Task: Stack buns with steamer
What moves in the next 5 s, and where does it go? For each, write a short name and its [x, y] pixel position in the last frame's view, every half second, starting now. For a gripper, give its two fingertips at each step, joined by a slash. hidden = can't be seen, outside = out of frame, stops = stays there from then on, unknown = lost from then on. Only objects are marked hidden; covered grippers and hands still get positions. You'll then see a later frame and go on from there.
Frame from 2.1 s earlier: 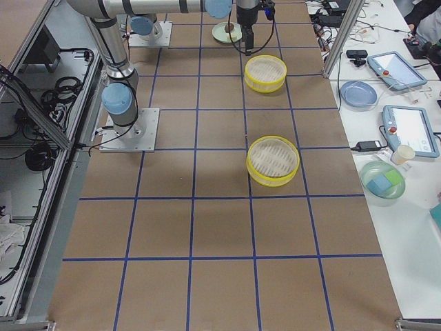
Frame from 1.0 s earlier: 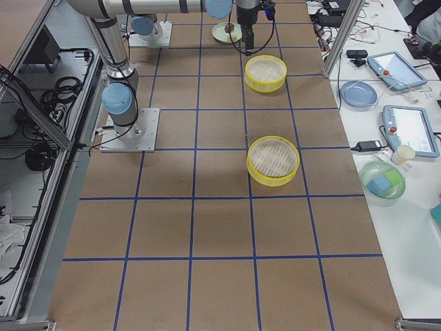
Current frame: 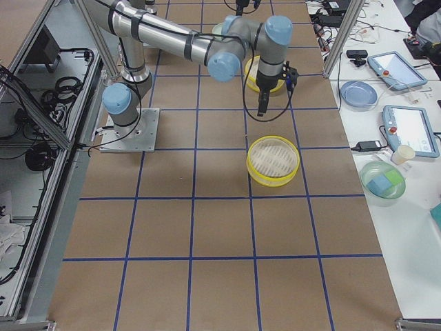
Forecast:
yellow steamer tray: [273, 161] [273, 161] [273, 161] [273, 161] [273, 161] [273, 155] [274, 148] [274, 141] [274, 120] [275, 94] [273, 77]
white bun: hidden hidden [234, 35] [244, 30] [253, 26] [257, 36] [259, 50] [261, 63] hidden hidden hidden
right gripper: [260, 117]/[263, 112] [272, 150]/[274, 145] [279, 175]/[281, 169] [277, 180]/[279, 175] [275, 186]/[277, 181] [276, 180]/[277, 175] [277, 172]/[279, 168] [279, 163]/[280, 160] [278, 140]/[279, 137] [277, 113]/[278, 109] [272, 93]/[274, 89]
left gripper: [238, 17]/[240, 19] [233, 28]/[235, 30] [233, 33]/[235, 36] [243, 28]/[244, 31] [253, 23]/[253, 26] [257, 32]/[257, 35] [259, 44]/[259, 47] [261, 56]/[262, 59] [262, 46]/[263, 50] [263, 30]/[264, 34] outside

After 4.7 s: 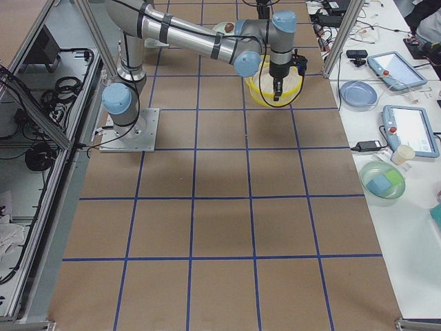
yellow steamer tray: [275, 83] [271, 72] [269, 65] stops
brown bun: [229, 28] hidden hidden hidden hidden hidden hidden hidden hidden hidden [262, 45]
right gripper: [276, 101]/[278, 97] [269, 86]/[270, 83] [263, 77]/[265, 73] [262, 77]/[263, 73] [261, 77]/[262, 74] [260, 78]/[261, 74] [260, 78]/[262, 73] [258, 70]/[259, 65] [255, 63]/[256, 59] [250, 58]/[251, 54] [245, 52]/[247, 48]
left gripper: [263, 23]/[264, 27] outside outside outside outside outside [233, 22]/[239, 24] outside outside outside [258, 44]/[266, 44]

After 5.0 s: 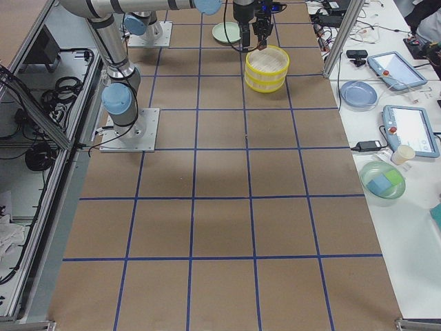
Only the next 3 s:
brown bun: [262, 45] [262, 53] [263, 59] stops
left gripper: [258, 44]/[266, 44] [258, 38]/[267, 40] [258, 28]/[268, 30] [257, 15]/[267, 14] outside outside outside

